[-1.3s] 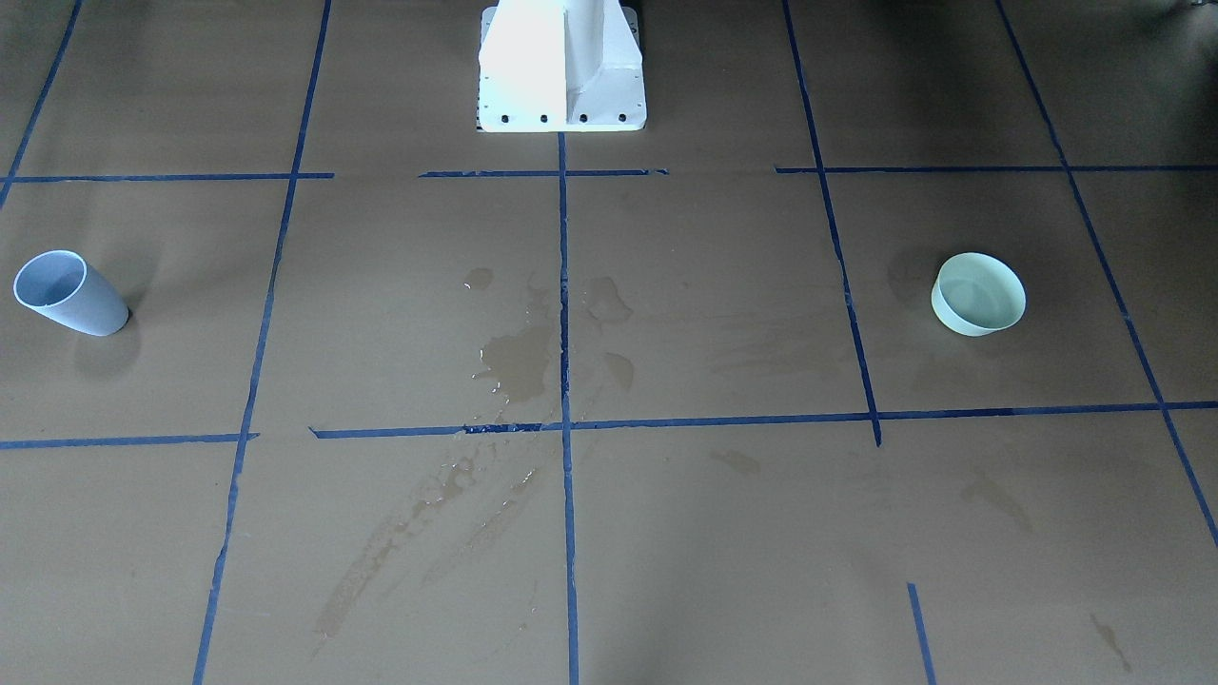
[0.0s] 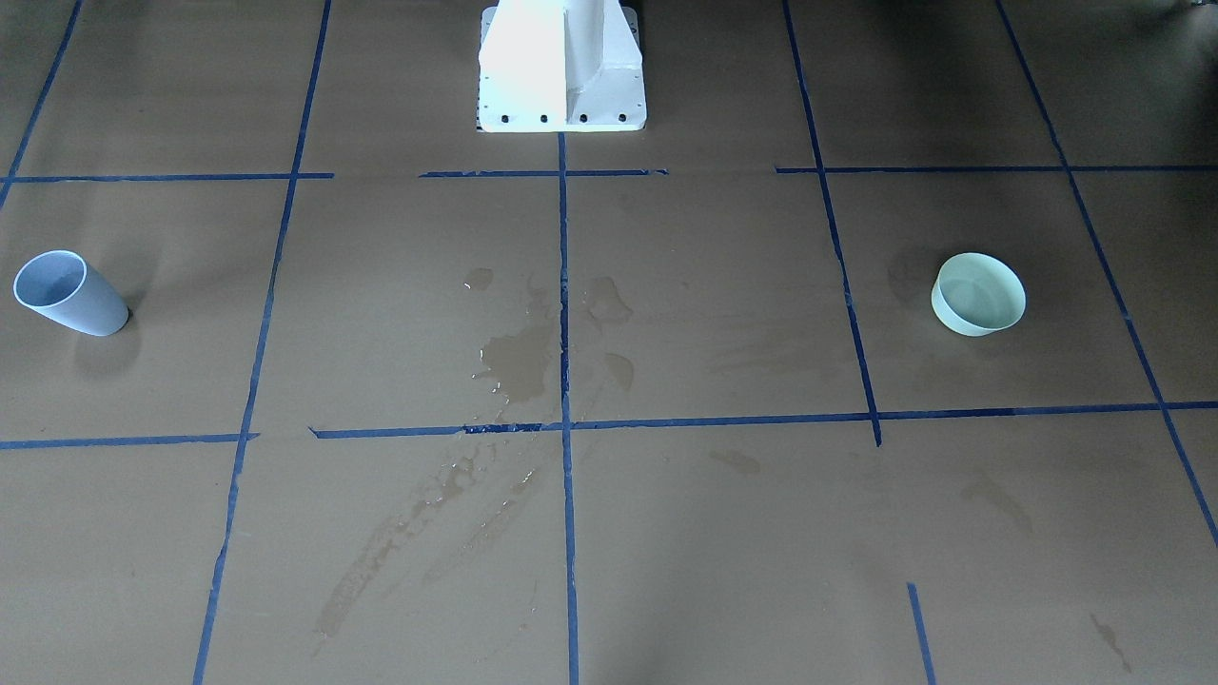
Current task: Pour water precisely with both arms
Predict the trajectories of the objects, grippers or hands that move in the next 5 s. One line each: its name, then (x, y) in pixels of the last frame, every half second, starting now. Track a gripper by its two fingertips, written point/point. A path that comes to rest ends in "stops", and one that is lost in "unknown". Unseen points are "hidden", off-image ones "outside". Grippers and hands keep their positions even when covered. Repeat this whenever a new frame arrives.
pale green bowl: (978, 295) (978, 295) (978, 295) (978, 295) (978, 295) (934, 303) (867, 314) (764, 316) (590, 299) (572, 301) (560, 303)
robot's left gripper: outside outside/(1199, 242) (1149, 266)/(1087, 257) (1066, 282)/(1009, 282) (1034, 289)/(989, 290) (1004, 293)/(996, 294) (954, 313)/(952, 313) (791, 326)/(790, 326) (631, 300)/(629, 300) (601, 301)/(597, 301) (622, 295)/(580, 300)

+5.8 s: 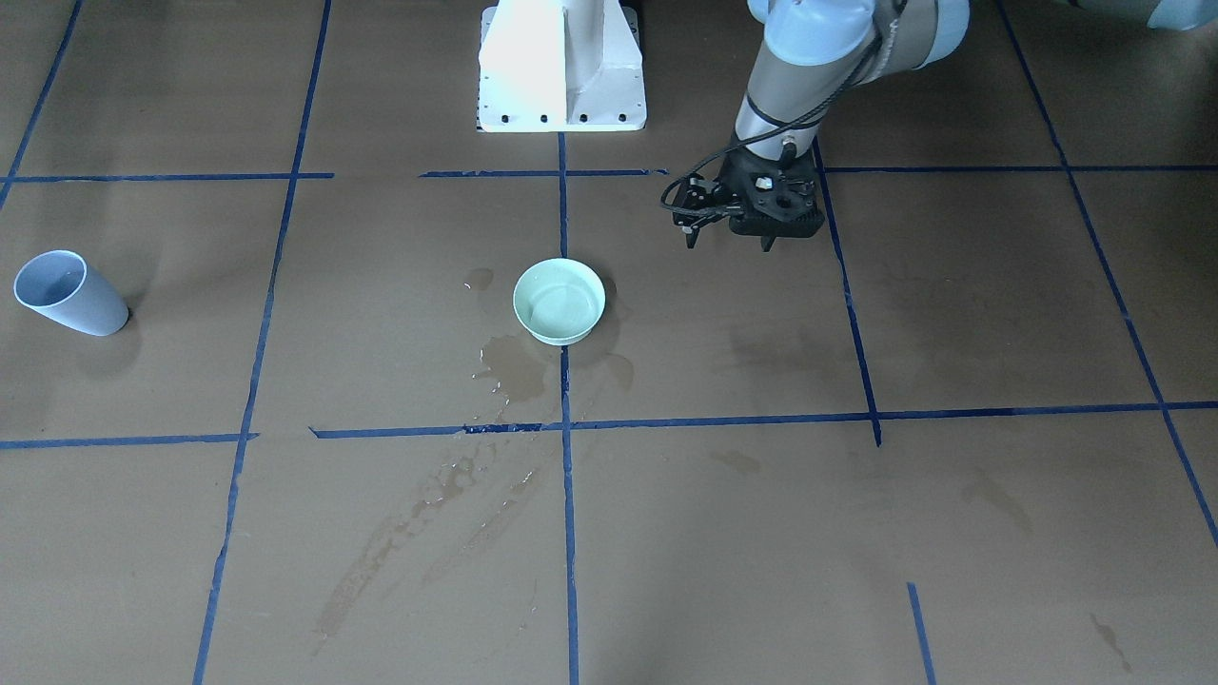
robot's right gripper: outside outside (89, 210)/(16, 218) (127, 236)/(58, 242) (123, 262)/(55, 265) (101, 283)/(29, 282) (113, 292)/(42, 291) (119, 300)/(48, 299) (120, 305)/(49, 304) (123, 312)/(52, 310) (117, 315)/(45, 312)

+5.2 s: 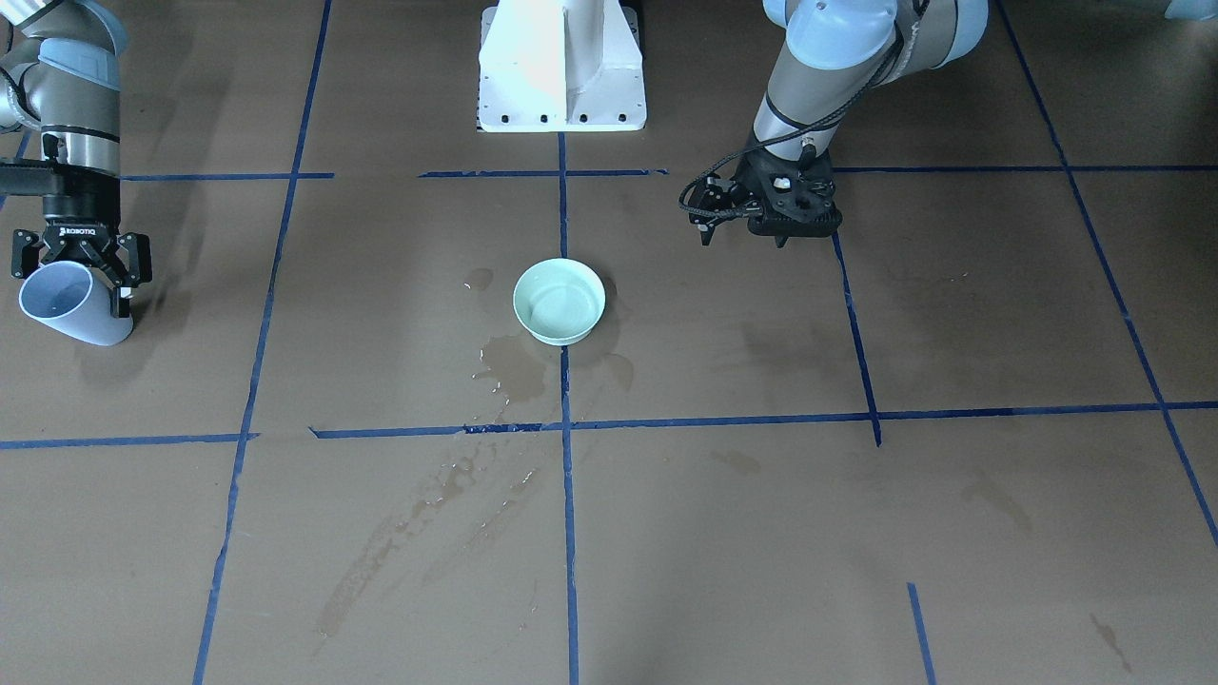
light blue cup: (74, 304) (91, 302) (141, 298) (207, 295) (276, 290) (352, 282) (428, 273) (460, 271) (471, 272) stops
robot's right gripper: (117, 316)/(48, 314) (131, 319)/(71, 319) (157, 307)/(91, 311) (225, 305)/(154, 311) (312, 307)/(241, 311) (404, 293)/(337, 292) (468, 294)/(410, 286) (480, 293)/(429, 282) (494, 297)/(448, 284) stops

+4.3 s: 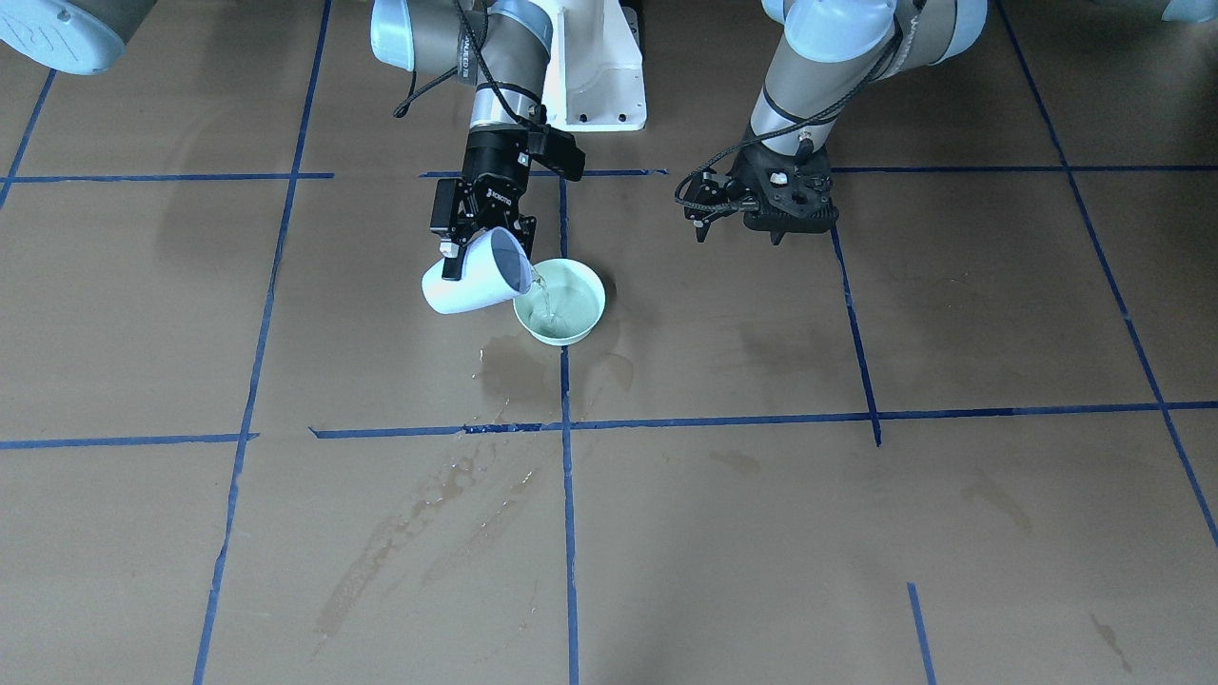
light blue cup: (478, 272) (478, 272) (478, 272) (478, 272) (478, 272) (479, 267) (481, 259) (483, 252) (447, 254) (394, 262) (332, 273)
robot's right gripper: (493, 297)/(451, 284) (493, 297)/(451, 284) (493, 296)/(452, 283) (494, 296)/(452, 282) (493, 296)/(452, 283) (493, 296)/(452, 282) (496, 295)/(454, 281) (501, 286)/(454, 272) (507, 262)/(444, 254) (463, 280)/(390, 278) (365, 303)/(288, 297)

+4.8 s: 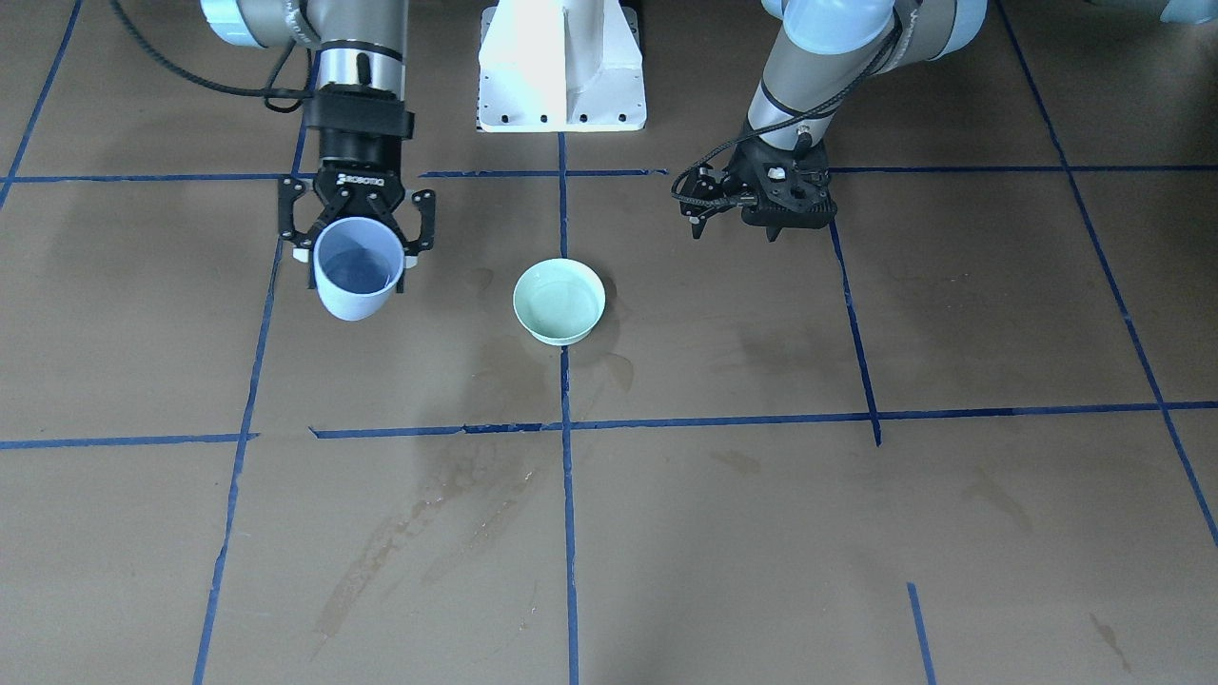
light blue cup: (358, 266) (279, 286) (201, 306) (132, 328) (84, 354) (74, 360) (65, 367) stops
robot's right gripper: (398, 295)/(321, 291) (306, 312)/(228, 305) (224, 319)/(148, 314) (178, 348)/(107, 346) (128, 373)/(60, 371) (107, 387)/(41, 385) (103, 388)/(38, 386) (102, 388)/(37, 386) (107, 384)/(31, 382) (98, 379)/(24, 377) (106, 362)/(35, 363)

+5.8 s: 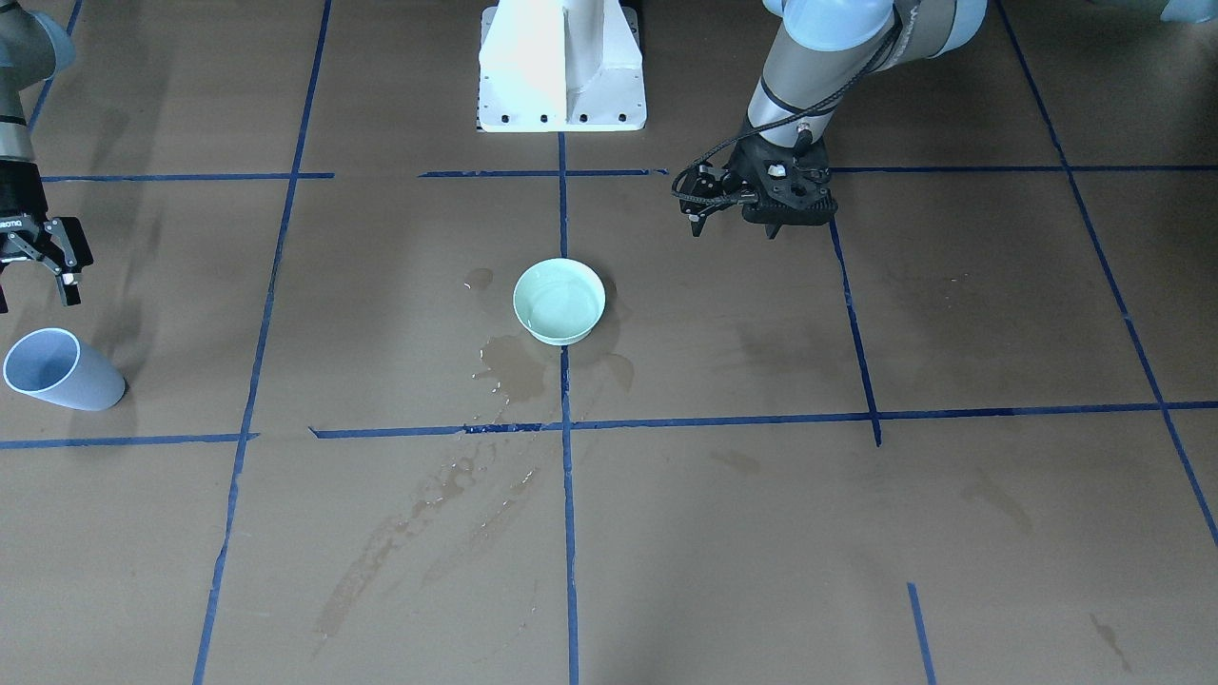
robot's left gripper: (764, 237)/(696, 235) (761, 237)/(694, 236) (759, 236)/(691, 236) (753, 235)/(686, 235) (748, 233)/(682, 233) (737, 238)/(670, 238) (678, 273)/(615, 279) (632, 296)/(572, 306) (622, 298)/(572, 306) (599, 305)/(592, 306) (599, 307)/(597, 307)
robot's right gripper: (68, 304)/(0, 311) (45, 291)/outside outside outside outside outside outside stops

